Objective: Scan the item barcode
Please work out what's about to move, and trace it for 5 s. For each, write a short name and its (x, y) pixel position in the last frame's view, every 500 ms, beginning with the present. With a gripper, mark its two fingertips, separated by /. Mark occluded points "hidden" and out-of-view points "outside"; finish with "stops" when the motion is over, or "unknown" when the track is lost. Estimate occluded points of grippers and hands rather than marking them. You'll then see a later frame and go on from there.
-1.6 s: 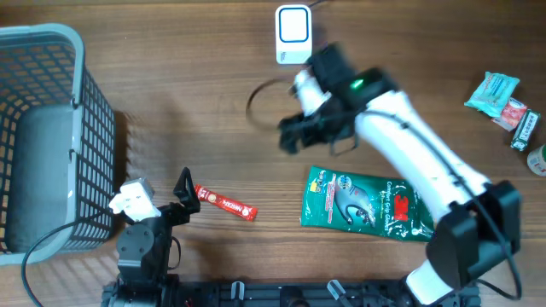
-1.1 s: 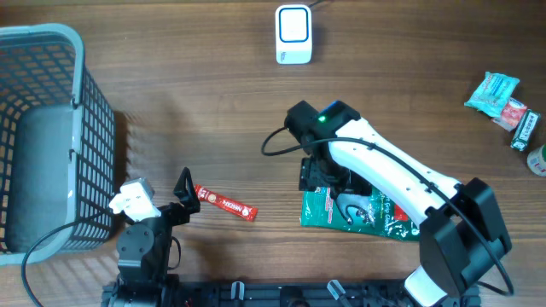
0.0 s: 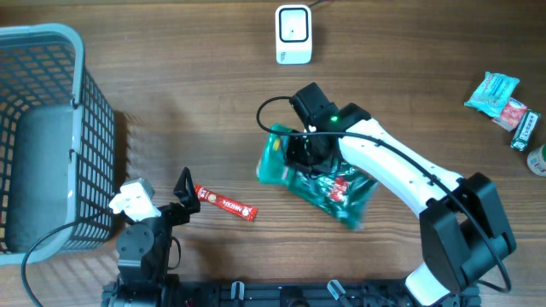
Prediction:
green 3M glove packet: (317, 177) (322, 179) (324, 179) (313, 177) (290, 188) (300, 177) (315, 159) (300, 158) (270, 157) (251, 164) (251, 182)
red Nescafe stick sachet: (225, 203) (225, 203) (225, 203) (225, 203) (225, 203) (225, 203) (225, 203) (225, 203) (225, 203) (221, 202) (210, 199)
robot's right gripper: (285, 162)/(299, 167) (297, 169)/(335, 155) (304, 195)/(330, 168) (322, 180)/(324, 180) (287, 194)/(289, 195) (302, 156)/(304, 158) (292, 144)/(332, 148) (287, 154)/(321, 149) (278, 176)/(278, 176) (245, 146)/(245, 146) (267, 170)/(271, 171)

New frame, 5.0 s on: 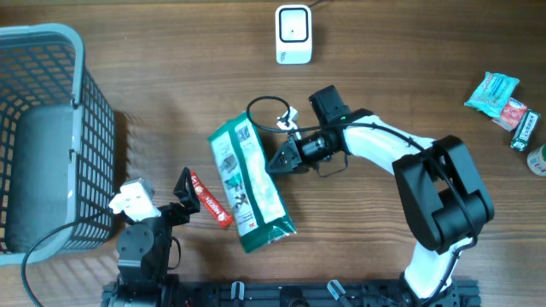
green 3M glove packet: (251, 182) (250, 185) (249, 187) (249, 188) (239, 194) (290, 163) (344, 139) (355, 145) (318, 172) (319, 174) (288, 162)
red Nescafe stick sachet: (210, 199) (209, 199) (208, 199) (208, 200) (198, 203) (192, 205) stops
robot's right gripper: (267, 170)/(271, 171) (251, 179)/(277, 175) (251, 180)/(281, 165) (254, 197)/(288, 186) (253, 218)/(253, 218) (343, 175)/(343, 175) (375, 134)/(376, 134) (339, 164)/(339, 164) (260, 189)/(295, 169) (284, 187)/(320, 175) (293, 186)/(294, 186)

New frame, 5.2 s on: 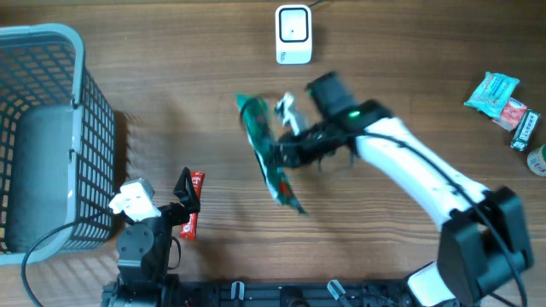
green 3M glove packet: (268, 153) (259, 138) (256, 137) (245, 126) (244, 132) (254, 112) (274, 88) (296, 66) (317, 44) (317, 51) (431, 64)
robot's right gripper: (265, 162)/(266, 162) (258, 147)/(258, 147) (252, 139)/(253, 140) (243, 136)/(243, 135) (246, 145)/(246, 145) (259, 125)/(259, 125) (236, 140)/(237, 141) (301, 63)/(303, 62) (316, 53)/(317, 53) (314, 66)/(315, 65) (431, 66)/(432, 66)

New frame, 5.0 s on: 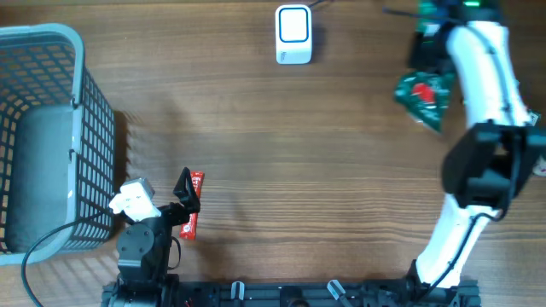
green 3M glove packet: (431, 64) (505, 111) stops
red Nescafe stick sachet: (192, 205) (192, 205) (192, 205) (192, 205) (192, 205) (192, 205) (192, 205) (192, 205) (192, 205) (206, 210) (210, 211)
robot's right gripper: (431, 66)/(432, 66) (478, 73)/(507, 103) (263, 105)/(302, 111) (250, 118)/(290, 126) (245, 123)/(285, 130) (176, 173)/(208, 173) (183, 172)/(214, 177) (191, 166)/(220, 176) (195, 177)/(196, 177) (213, 189)/(213, 189) (292, 148)/(294, 149)

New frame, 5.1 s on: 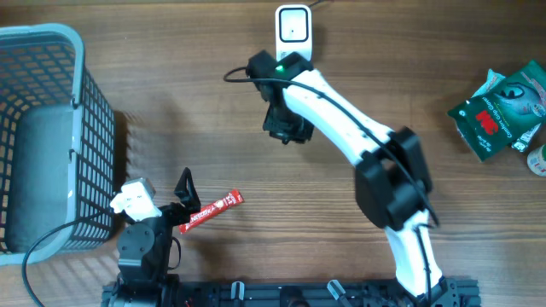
red Nescafe stick sachet: (211, 211) (211, 211) (211, 211) (211, 211) (211, 211) (211, 211) (211, 211) (211, 211) (221, 204) (235, 194) (248, 184)
robot's left gripper: (145, 181)/(185, 171) (145, 181)/(185, 171) (145, 181)/(185, 171) (145, 181)/(185, 171) (153, 182)/(196, 177) (206, 199)/(207, 199) (200, 217)/(200, 217) (199, 215)/(199, 215) (199, 216)/(200, 216) (215, 200)/(216, 199) (238, 179)/(249, 171)
robot's right gripper: (286, 137)/(299, 140) (287, 120)/(326, 117) (253, 162)/(278, 136) (289, 146)/(290, 146) (348, 103)/(383, 112) (355, 102)/(392, 111) stops

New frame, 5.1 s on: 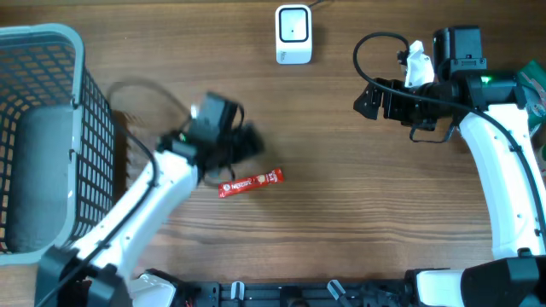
red Nescafe stick sachet: (251, 182) (251, 182) (251, 182) (251, 182) (251, 182) (251, 182) (251, 182) (252, 183) (257, 183) (266, 172) (271, 161)
robot's left gripper: (227, 160)/(259, 143) outside (24, 2)/(131, 5) outside/(2, 139) outside outside outside/(91, 303) (119, 188)/(179, 198) (142, 188)/(193, 196) (141, 178)/(192, 186) (157, 172)/(202, 180)
robot's right gripper: (356, 105)/(394, 114) (359, 109)/(397, 121) (356, 110)/(393, 129) (338, 126)/(375, 141) (301, 140)/(340, 149) (271, 165)/(311, 166) (272, 163)/(311, 160) (270, 179)/(304, 172) (277, 179)/(278, 178) (292, 168)/(293, 168) (299, 171)/(301, 171)

